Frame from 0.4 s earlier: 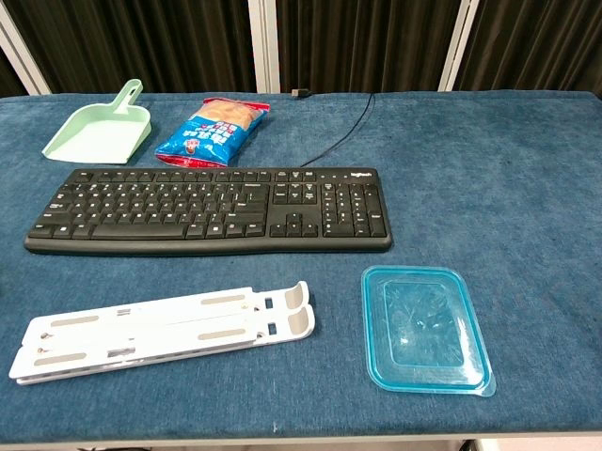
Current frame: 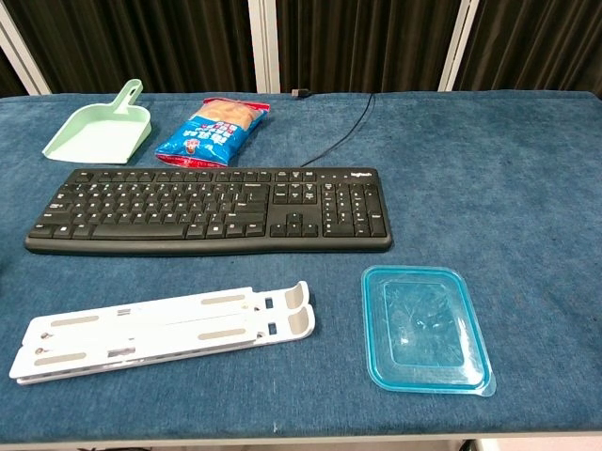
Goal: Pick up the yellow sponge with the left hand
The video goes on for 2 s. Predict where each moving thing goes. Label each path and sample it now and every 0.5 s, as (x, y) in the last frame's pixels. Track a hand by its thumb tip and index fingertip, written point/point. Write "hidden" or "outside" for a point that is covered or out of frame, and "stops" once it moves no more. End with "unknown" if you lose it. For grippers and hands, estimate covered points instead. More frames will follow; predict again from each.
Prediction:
black robot hand: outside outside (1, 222)/(41, 206) (3, 226)/(50, 213) (0, 201)/(33, 180)

